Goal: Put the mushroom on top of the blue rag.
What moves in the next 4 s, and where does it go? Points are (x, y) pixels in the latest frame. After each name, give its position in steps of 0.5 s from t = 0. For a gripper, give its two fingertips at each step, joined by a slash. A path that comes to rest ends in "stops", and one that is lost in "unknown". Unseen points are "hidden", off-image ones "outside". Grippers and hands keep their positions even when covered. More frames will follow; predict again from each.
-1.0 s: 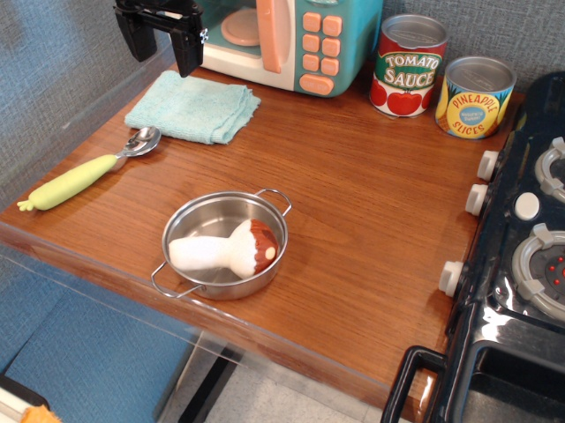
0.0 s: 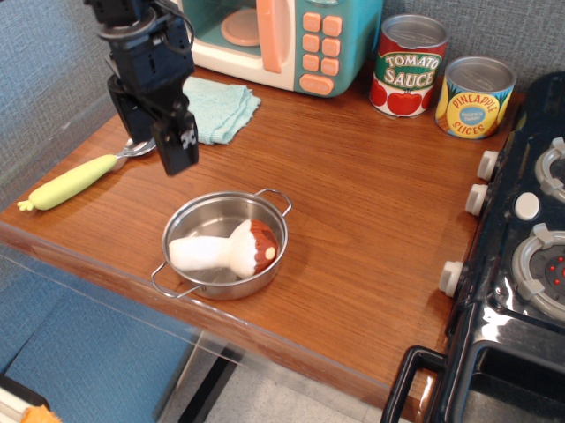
toy mushroom with brown cap: (225, 250) (225, 250) (225, 250) (230, 211) (235, 172) (187, 57) (191, 73) (192, 78) (190, 89)
black robot gripper: (139, 141)/(177, 172) (152, 191)/(183, 236) (164, 231)/(190, 280) (173, 203)/(193, 234) (183, 174)/(196, 187) (148, 77)/(164, 82) (157, 89)/(172, 93) (153, 91)/(177, 98) (147, 53)/(194, 70)

